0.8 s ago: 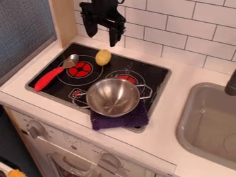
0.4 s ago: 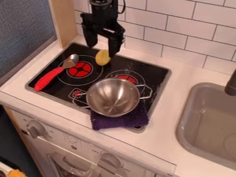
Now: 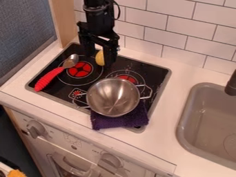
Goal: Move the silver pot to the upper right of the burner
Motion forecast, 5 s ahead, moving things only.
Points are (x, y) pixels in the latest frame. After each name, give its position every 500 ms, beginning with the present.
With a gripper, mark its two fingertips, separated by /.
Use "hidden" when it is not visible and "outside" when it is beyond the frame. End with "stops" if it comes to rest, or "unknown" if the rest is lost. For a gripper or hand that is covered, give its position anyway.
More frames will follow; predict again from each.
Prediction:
silver two-handled pot: (113, 97) (116, 99) (118, 100) (124, 103) (124, 102) (121, 84) (128, 76) (134, 68) (135, 65) (134, 63) (133, 62)
yellow potato: (103, 58) hidden hidden hidden hidden hidden hidden (103, 58) (98, 57) (92, 57) (89, 56)
black robot gripper: (89, 57)/(108, 67) (95, 72)/(109, 80) (101, 87)/(109, 93) (102, 96)/(108, 99) (102, 96)/(108, 98) (101, 78)/(106, 79) (107, 72)/(112, 73) (113, 66)/(118, 67) (111, 64)/(120, 65) (107, 64)/(121, 65) (103, 56)/(121, 57)

